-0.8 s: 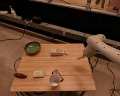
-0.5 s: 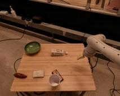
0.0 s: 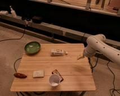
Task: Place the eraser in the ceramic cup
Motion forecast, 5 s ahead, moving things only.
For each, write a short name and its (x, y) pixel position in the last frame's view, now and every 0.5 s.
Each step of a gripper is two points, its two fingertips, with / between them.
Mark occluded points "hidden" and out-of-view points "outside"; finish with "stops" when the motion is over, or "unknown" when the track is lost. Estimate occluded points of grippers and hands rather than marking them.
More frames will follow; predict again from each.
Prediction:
robot's right gripper: (91, 62)/(79, 60) (91, 62)/(78, 60) (91, 62)/(78, 60) (88, 61)/(75, 61) (71, 62)/(60, 68) (67, 63)/(56, 70) (66, 63)/(55, 68) (65, 63)/(54, 68) (61, 65)/(50, 71) (61, 68)/(51, 75) (58, 70)/(48, 76)

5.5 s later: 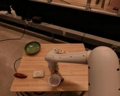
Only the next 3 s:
orange and black eraser pack: (58, 76) (57, 70) (57, 65) (55, 63) (53, 68) (52, 71) (51, 75)
robot's right gripper: (56, 72)/(53, 75) (57, 66)/(55, 67) (57, 59)/(55, 60) (52, 56)/(50, 57) (49, 63)/(48, 65) (51, 64)/(43, 70) (52, 66)/(41, 74)

